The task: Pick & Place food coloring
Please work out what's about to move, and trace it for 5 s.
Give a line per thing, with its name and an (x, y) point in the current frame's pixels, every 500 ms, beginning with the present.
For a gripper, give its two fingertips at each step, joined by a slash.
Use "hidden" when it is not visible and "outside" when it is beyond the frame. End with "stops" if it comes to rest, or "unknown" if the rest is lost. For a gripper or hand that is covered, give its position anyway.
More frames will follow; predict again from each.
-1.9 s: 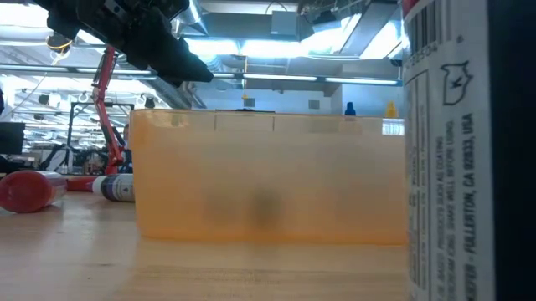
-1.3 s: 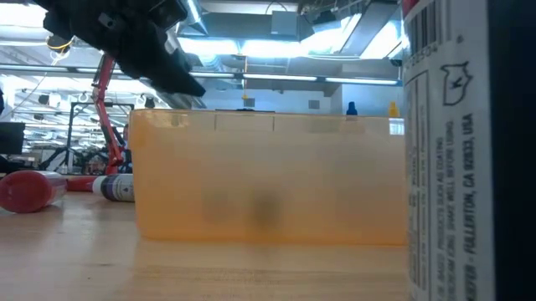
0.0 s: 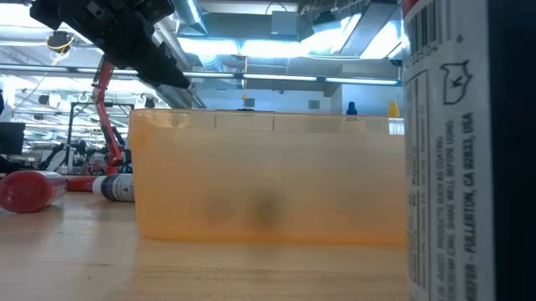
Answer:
pink food coloring bottle: (484, 155) (484, 155) (484, 155) (484, 155) (484, 155) (477, 156) (377, 95) (299, 69) (305, 149) (309, 158) (313, 159)
robot's right gripper: outside outside outside outside outside outside outside (280, 24)/(290, 32) (290, 103)/(302, 105) (290, 113)/(303, 114) (289, 116)/(304, 117)

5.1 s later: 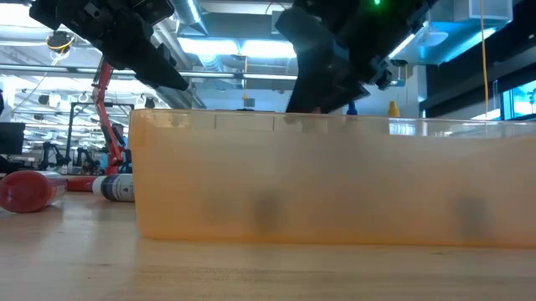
purple food coloring bottle: (126, 188) (126, 188) (126, 188) (126, 188) (126, 188) (126, 188) (126, 188) (131, 188) (134, 188) stops
robot's left gripper: (186, 86)/(179, 79) (171, 90)/(162, 83) (148, 114)/(130, 105) (145, 117)/(127, 110) (127, 134)/(111, 130) (112, 153)/(98, 150) (108, 182)/(94, 185) (113, 189)/(100, 192) (118, 188)/(105, 191) (123, 187)/(110, 190) (129, 185)/(112, 189)
robot's right gripper: (287, 113)/(302, 113) outside/(294, 5) outside (393, 69)/(397, 65) (367, 3)/(357, 15) (378, 0)/(368, 13) outside/(368, 15) outside/(368, 14) (379, 3)/(369, 18) stops

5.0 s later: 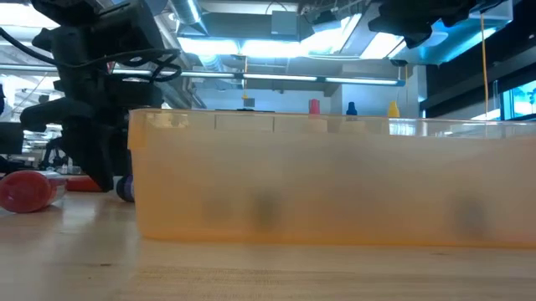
purple food coloring bottle: (137, 188) (137, 188) (138, 188) (152, 130) (237, 28) (241, 1) (239, 1) (228, 0) stops
robot's left gripper: (129, 185)/(112, 189) (129, 185)/(116, 187) (124, 196)/(113, 199) (136, 138)/(126, 141) (215, 51)/(211, 51) (237, 22)/(234, 14) (233, 24)/(231, 14) (221, 21)/(215, 10) (225, 17)/(219, 7) (227, 14)/(222, 3) (226, 13)/(220, 2)
robot's right gripper: (379, 4)/(369, 19) (379, 5)/(370, 20) (380, 8)/(370, 22) (380, 9)/(371, 26) outside outside outside outside outside outside outside

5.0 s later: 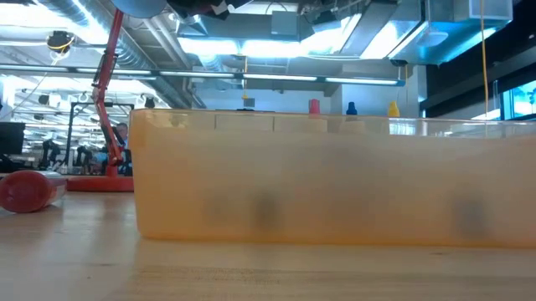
purple food coloring bottle: (228, 0) hidden hidden hidden hidden hidden hidden hidden hidden hidden (255, 98)
robot's left gripper: (226, 13)/(220, 2) outside outside outside outside outside outside outside outside outside (250, 73)/(245, 64)
robot's right gripper: outside outside outside outside outside outside outside outside outside outside outside/(350, 3)

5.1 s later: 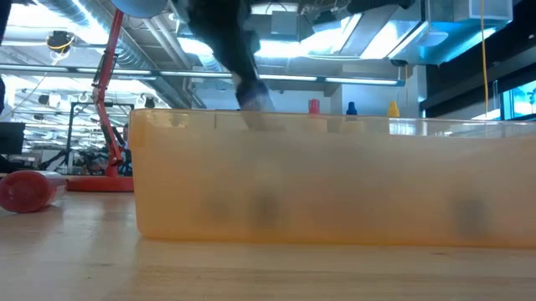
purple food coloring bottle: (257, 115) (263, 154) (265, 156) stops
robot's left gripper: (255, 87)/(250, 80) (257, 134)/(253, 131) (260, 131)/(256, 127) (261, 131)/(256, 127) (243, 110)/(238, 104) (239, 36)/(233, 23) (209, 32)/(201, 19) (208, 37)/(202, 25) (205, 45)/(199, 33) (204, 46)/(198, 34) (203, 48)/(197, 37)
robot's right gripper: outside/(350, 3) outside/(354, 6) outside/(358, 11) outside/(358, 11) outside/(358, 11) (377, 76)/(381, 81) (365, 127)/(378, 127) (356, 153)/(373, 153) (352, 177)/(369, 176) (358, 183)/(367, 181) (361, 181)/(364, 180)

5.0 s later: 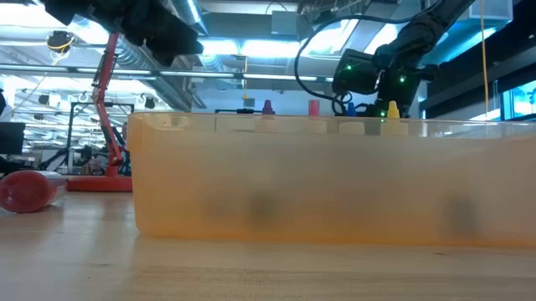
small red food coloring bottle: hidden (335, 73) (368, 76) (396, 146) (400, 190) (399, 210) (399, 214) stops
robot's left gripper: (203, 48)/(197, 37) (203, 50)/(196, 39) (203, 50)/(196, 40) (202, 50)/(195, 40) (191, 69)/(184, 59) (180, 97)/(176, 90) (154, 121)/(140, 109) (171, 145)/(164, 145) (168, 177)/(161, 180) (166, 179)/(164, 180) (176, 145)/(175, 145)
robot's right gripper: (361, 181)/(364, 180) (335, 82)/(338, 84) (365, 33)/(365, 41) (389, 151)/(389, 152) (396, 159)/(396, 161) (391, 125)/(390, 129) (420, 56)/(418, 60) (428, 64)/(425, 72) (429, 69)/(426, 77) stops

